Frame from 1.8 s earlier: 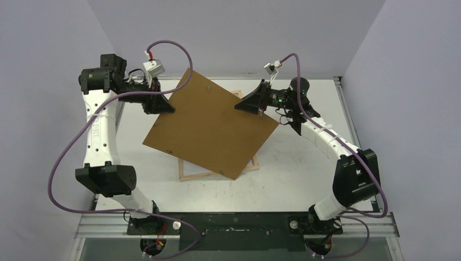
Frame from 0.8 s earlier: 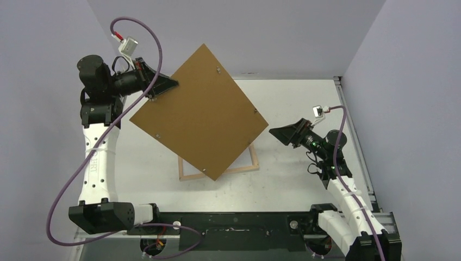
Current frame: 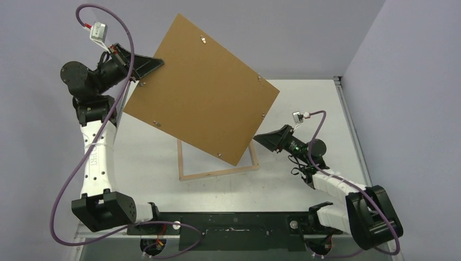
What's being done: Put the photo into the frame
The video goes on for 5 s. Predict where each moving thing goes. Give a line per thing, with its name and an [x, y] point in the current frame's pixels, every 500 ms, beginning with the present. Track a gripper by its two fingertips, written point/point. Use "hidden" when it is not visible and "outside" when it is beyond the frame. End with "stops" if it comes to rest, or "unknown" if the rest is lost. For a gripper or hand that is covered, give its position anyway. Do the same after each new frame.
brown backing board: [203, 96] [205, 98] [223, 97] [245, 95] [267, 93] [277, 91] stops
wooden picture frame with white insert: [214, 135] [214, 135] [214, 135] [214, 135] [214, 135] [214, 135] [214, 135] [214, 135] [215, 135] [220, 136] [227, 138]
robot's left gripper: [162, 59]/[162, 59] [163, 61]/[163, 61] [155, 64]/[162, 57] [152, 101]/[168, 99] [163, 129]/[174, 141] [172, 133]/[170, 153] [180, 135]/[175, 153] [182, 137]/[177, 152] [183, 142]/[178, 155] [190, 151]/[187, 161] [204, 163]/[203, 170]
robot's right gripper: [254, 136]/[256, 135] [247, 123]/[244, 125] [260, 115]/[259, 115] [285, 99]/[285, 100] [299, 100]/[299, 101] [307, 97]/[307, 98] stops

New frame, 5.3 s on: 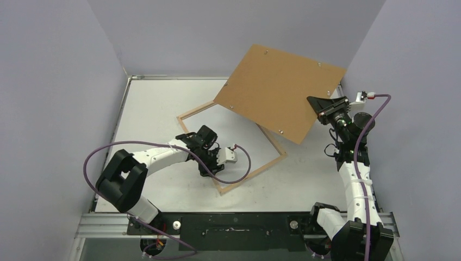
brown backing board: [280, 91] [282, 89] [284, 91] [285, 93] [285, 94] [284, 94] [282, 95] [274, 99] [264, 104] [253, 109] [237, 125]
wooden picture frame with white insert: [230, 141] [230, 141] [230, 141] [230, 141] [230, 141] [230, 142] [226, 146] [224, 146] [222, 144] stops
robot's left gripper: [213, 169]/[214, 176] [207, 143]/[213, 156] [172, 106]/[184, 112] [176, 103]/[187, 105] [184, 111]/[191, 112] [182, 118]/[186, 118] [173, 133]/[176, 132] [162, 144]/[165, 143] [167, 148]/[168, 147] [155, 125]/[159, 122] [150, 130]/[159, 125]
robot's right gripper: [309, 97]/[309, 98] [310, 96]/[311, 97] [313, 98]/[313, 99] [312, 101]/[313, 102] [312, 101]/[312, 102] [312, 101]/[312, 102] [310, 102]/[310, 103] [301, 108]/[301, 110] [294, 106]/[294, 107] [282, 109]/[283, 110] [264, 122]/[264, 123]

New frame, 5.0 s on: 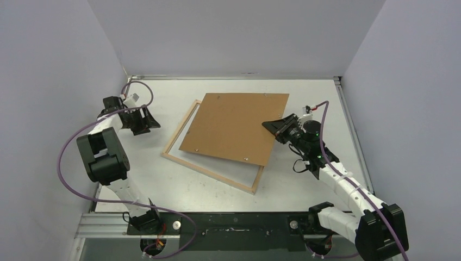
brown backing board: [236, 126] [234, 132] [230, 131] [226, 131] [225, 132] [224, 133] [223, 133] stops
robot's left gripper: [150, 130]/[159, 125] [158, 133]/[164, 130] [162, 134]/[166, 132] [163, 134]/[167, 132] [168, 134]/[170, 133] stops
robot's right gripper: [263, 123]/[264, 124] [260, 128]/[261, 129] [258, 127]/[258, 129] [252, 129]/[253, 130] [252, 129]/[253, 131] [250, 130]/[251, 131] stops

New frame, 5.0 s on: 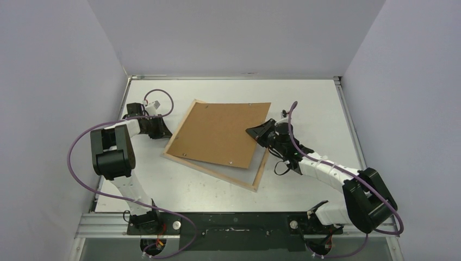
robot's left gripper: [171, 135]/[172, 135] [171, 135]/[172, 135] [171, 135]/[173, 135] [171, 136]/[173, 135] [171, 136]/[173, 135] [171, 136]/[173, 135] [171, 136]/[173, 135] [171, 136]/[172, 135] [171, 136]/[172, 136] [162, 124]/[168, 122] [183, 131]/[188, 136]
robot's right gripper: [247, 130]/[248, 131] [245, 128]/[248, 130] [248, 134]/[260, 139] [247, 139]/[264, 143] [246, 140]/[264, 144] [244, 140]/[264, 143] [244, 140]/[264, 143] [244, 140]/[264, 142] [243, 139]/[263, 142] [240, 139]/[259, 143] [239, 139]/[258, 144]

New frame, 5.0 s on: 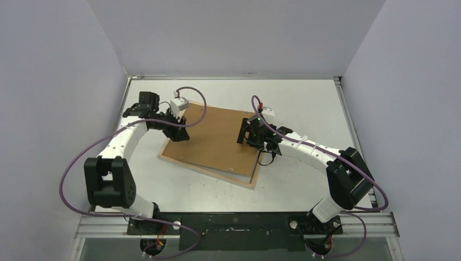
robot's left gripper: [183, 131]/[189, 137] [203, 136]/[202, 149] [234, 172]/[218, 187] [250, 179]/[230, 190] [254, 176]/[238, 186] [251, 173]/[240, 180] [249, 172]/[240, 179] [248, 171]/[238, 179] [245, 152]/[236, 167] [171, 129]/[177, 143] [150, 134]/[158, 141]
robot's right gripper: [239, 139]/[258, 144] [238, 140]/[257, 145] [238, 140]/[257, 145] [238, 140]/[257, 145] [238, 140]/[256, 145] [237, 140]/[256, 145] [237, 140]/[256, 145] [250, 140]/[268, 146] [256, 133]/[275, 140] [253, 115]/[272, 120] [249, 113]/[267, 117]

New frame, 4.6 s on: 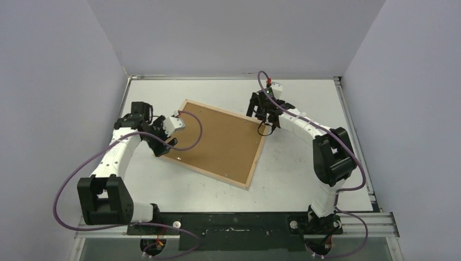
brown backing board: [215, 142] [215, 142] [215, 142] [215, 142] [219, 143] [234, 147] [241, 147] stops
wooden picture frame with white insert: [215, 142] [215, 142] [215, 142] [215, 142] [219, 143] [234, 147] [241, 147] stops
robot's left gripper: [161, 138]/[168, 151] [152, 131]/[159, 135] [148, 138]/[154, 141] [153, 141]/[158, 142] [160, 145]/[163, 147] [179, 157]/[182, 160] [183, 154]/[185, 156] [184, 148]/[187, 149] [187, 147]/[190, 147] [190, 142]/[195, 142] [186, 142]/[192, 143]
robot's right gripper: [251, 113]/[270, 118] [250, 110]/[267, 114] [249, 112]/[268, 116] [261, 120]/[278, 126] [247, 129]/[257, 132] [245, 131]/[251, 133] [230, 144]/[232, 145] [214, 151]/[215, 151] [219, 150]/[221, 150] [278, 115]/[297, 126] [281, 129]/[299, 139]

